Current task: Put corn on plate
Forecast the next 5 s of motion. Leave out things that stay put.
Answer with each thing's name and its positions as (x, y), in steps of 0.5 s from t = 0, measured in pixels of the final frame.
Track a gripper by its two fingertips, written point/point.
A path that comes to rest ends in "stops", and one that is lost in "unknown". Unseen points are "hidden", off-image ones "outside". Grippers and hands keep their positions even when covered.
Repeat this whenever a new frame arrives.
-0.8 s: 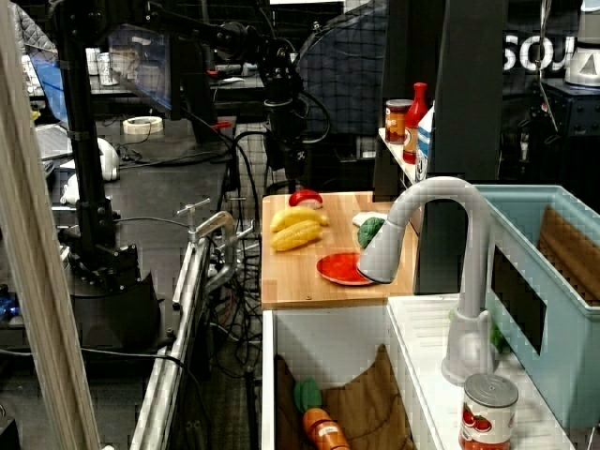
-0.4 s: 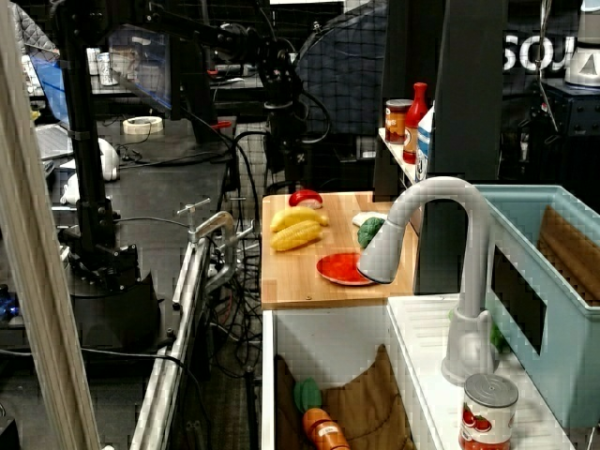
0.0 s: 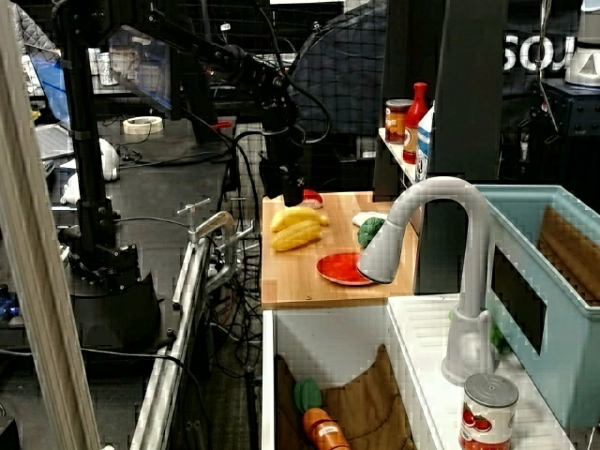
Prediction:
yellow corn cob: (296, 235) (296, 235) (296, 235) (296, 235) (296, 235) (293, 234) (289, 232) (292, 215) (294, 206) (289, 223) (310, 237)
black robot gripper: (272, 197)/(292, 206) (274, 206)/(295, 216) (277, 212)/(297, 221) (279, 219)/(301, 228) (281, 226)/(304, 235) (281, 229)/(304, 240) (280, 230)/(301, 243) (288, 215)/(307, 228) (293, 205)/(311, 219) (287, 221)/(306, 236) (308, 233)/(327, 251)

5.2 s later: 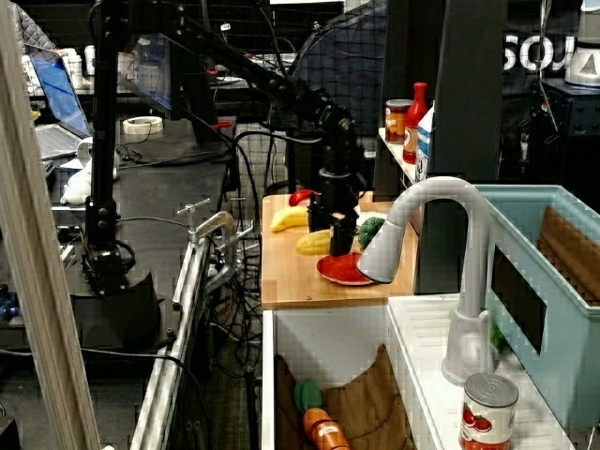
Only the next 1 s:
yellow corn cob: (322, 242) (323, 243) (326, 254)

